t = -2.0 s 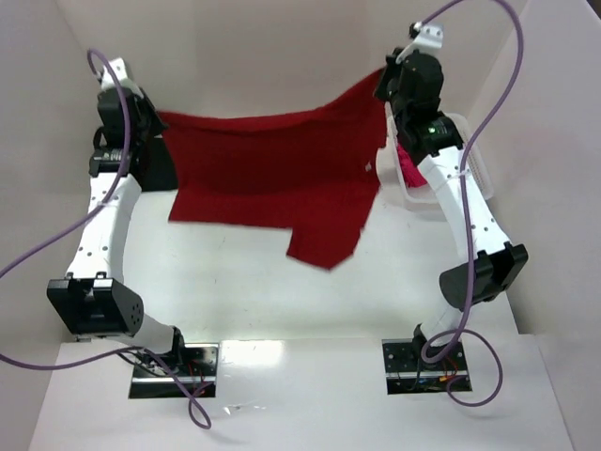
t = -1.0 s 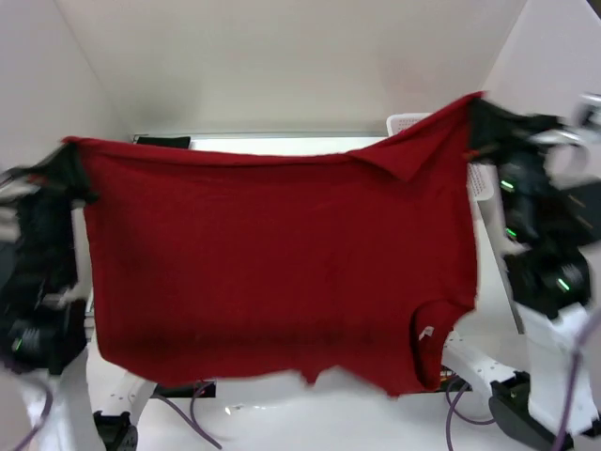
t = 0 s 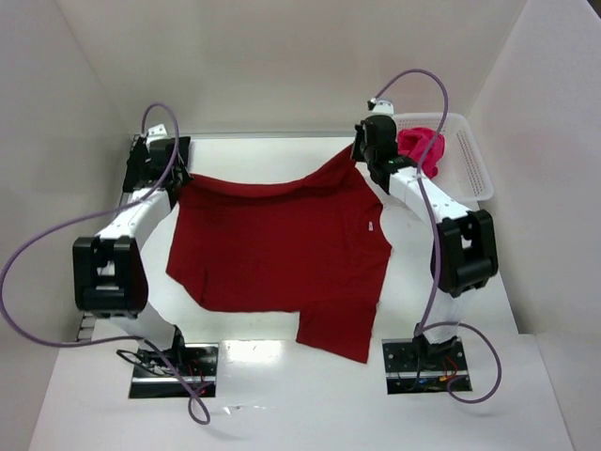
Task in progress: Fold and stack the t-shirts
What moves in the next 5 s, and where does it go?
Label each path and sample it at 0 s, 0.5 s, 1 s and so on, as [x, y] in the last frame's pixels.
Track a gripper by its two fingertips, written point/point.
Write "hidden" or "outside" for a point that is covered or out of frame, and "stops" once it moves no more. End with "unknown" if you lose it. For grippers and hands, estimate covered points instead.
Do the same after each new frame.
dark red t-shirt: [285, 249] [276, 213] [273, 204] [275, 216] [275, 223] stops
robot's left gripper: [177, 174]/[177, 174] [163, 128]/[163, 128] [162, 129]/[162, 129] [166, 159]/[166, 159] [170, 172]/[170, 172] [169, 165]/[169, 165] [172, 172]/[172, 172] [176, 190]/[176, 190] [176, 202]/[176, 202] [161, 177]/[161, 177] [164, 181]/[164, 181]
robot's right gripper: [358, 144]/[358, 144] [371, 102]/[371, 102] [369, 104]/[369, 104] [359, 133]/[359, 133] [345, 166]/[345, 166] [344, 188]/[344, 188] [347, 209]/[347, 209] [349, 212]/[349, 212] [353, 205]/[353, 205] [370, 190]/[370, 190] [372, 186]/[372, 186]

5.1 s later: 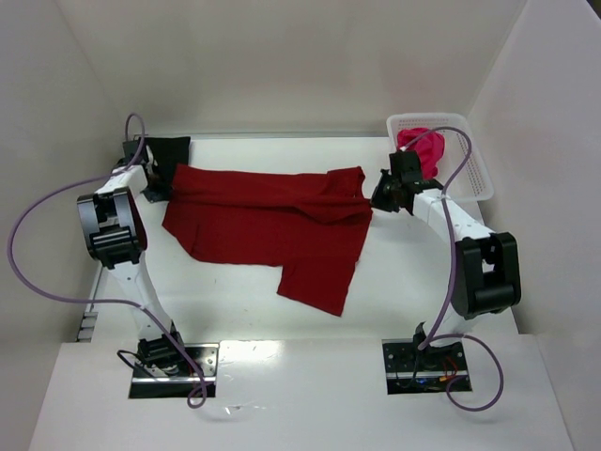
dark red t-shirt: [276, 227] [276, 227] [276, 227] [276, 227] [276, 227] [276, 227] [276, 227] [277, 217] [273, 208] stops
robot's left gripper: [168, 198]/[168, 198] [168, 201]/[168, 201] [150, 183]/[172, 174] [163, 160]/[188, 151] [171, 173]/[195, 166] [171, 175]/[191, 169] [176, 174]/[188, 171] [180, 166]/[181, 166] [177, 149]/[178, 149] [169, 151]/[182, 147] [152, 161]/[177, 152]
robot's right gripper: [372, 204]/[372, 204] [367, 209]/[373, 212] [353, 183]/[379, 193] [345, 154]/[358, 158] [342, 165]/[362, 169] [348, 170]/[364, 172] [354, 173]/[357, 174] [355, 166]/[355, 166] [353, 150]/[353, 150] [354, 151]/[357, 152] [331, 129]/[355, 136]

